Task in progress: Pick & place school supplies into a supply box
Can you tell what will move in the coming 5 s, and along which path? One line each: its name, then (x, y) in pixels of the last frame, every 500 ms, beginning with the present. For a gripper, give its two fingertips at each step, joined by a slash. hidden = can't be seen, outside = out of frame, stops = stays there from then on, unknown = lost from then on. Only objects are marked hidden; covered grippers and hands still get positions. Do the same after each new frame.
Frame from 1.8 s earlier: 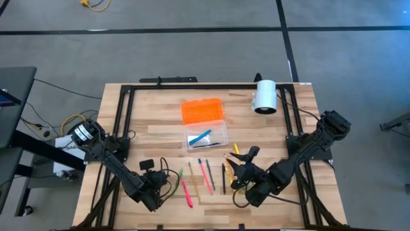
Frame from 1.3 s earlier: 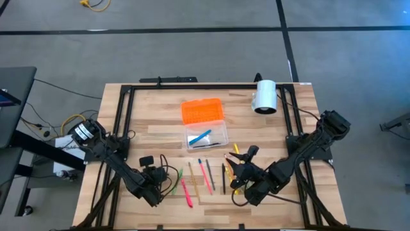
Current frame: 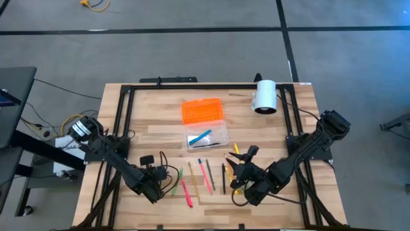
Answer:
robot's left gripper: (155, 175)/(156, 176) (156, 175)/(156, 177) (156, 176)/(157, 177) (158, 174)/(158, 175) (168, 172)/(168, 173) (182, 160)/(182, 160) (203, 139)/(203, 139) (207, 131)/(207, 131) (206, 130)/(206, 130) (205, 128)/(206, 131) (194, 150)/(194, 153)

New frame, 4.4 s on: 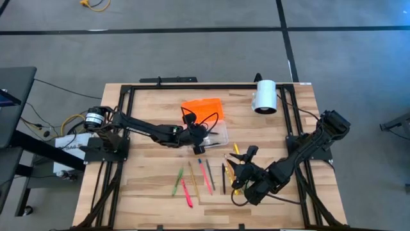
robot's left gripper: (205, 128)/(206, 131) (198, 144)/(198, 147) (182, 168)/(183, 171) (169, 169)/(169, 172) stops
robot's right gripper: (227, 159)/(229, 154) (228, 159)/(230, 153) (235, 155)/(238, 151) (237, 157)/(240, 154) (239, 158)/(243, 154) (239, 158)/(244, 154) (228, 160)/(232, 156) (229, 155)/(233, 152) (235, 157)/(237, 155) (238, 159)/(239, 158) (239, 160)/(239, 159)

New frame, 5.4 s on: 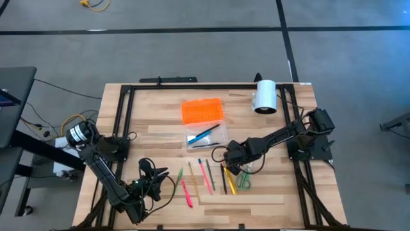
robot's right gripper: (239, 160)/(240, 159) (239, 160)/(240, 159) (239, 160)/(239, 159) (239, 160)/(239, 159) (238, 159)/(239, 158) (240, 159)/(240, 158) (240, 159)/(240, 159) (235, 162)/(235, 161) (220, 152)/(220, 151) (209, 138)/(210, 137) (206, 129)/(207, 128)

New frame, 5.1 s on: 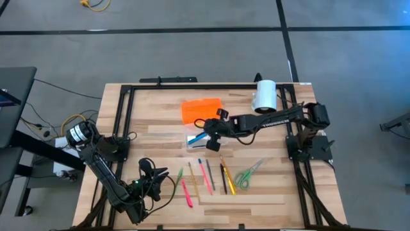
robot's left gripper: (168, 169)/(169, 172) (168, 169)/(169, 172) (168, 169)/(169, 172) (168, 169)/(169, 171) (168, 168)/(169, 171) (168, 167)/(169, 171) (173, 181)/(174, 184) (178, 178)/(179, 181) (179, 179)/(180, 182) (175, 179)/(176, 181) (173, 176)/(174, 179)
robot's right gripper: (207, 129)/(207, 128) (208, 130)/(209, 129) (206, 133)/(207, 132) (206, 134)/(207, 132) (206, 135)/(207, 131) (206, 138)/(207, 132) (216, 153)/(218, 147) (234, 156)/(237, 150) (239, 157)/(243, 152) stops

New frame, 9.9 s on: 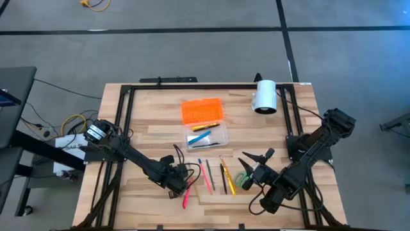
robot's left gripper: (175, 175)/(175, 176) (175, 175)/(176, 175) (177, 172)/(177, 173) (176, 166)/(176, 167) (187, 152)/(187, 153) (203, 139)/(203, 140) (205, 130)/(206, 131) (204, 130)/(205, 134) (190, 151)/(191, 156) (173, 168)/(175, 173) (168, 170)/(170, 175)
robot's right gripper: (239, 158)/(242, 152) (239, 158)/(242, 153) (238, 157)/(242, 152) (237, 155)/(240, 150) (237, 155)/(240, 150) (237, 155)/(241, 149) (237, 155)/(241, 150) (237, 155)/(241, 150) (233, 158)/(235, 153) (224, 164)/(227, 159) (222, 162)/(224, 157)

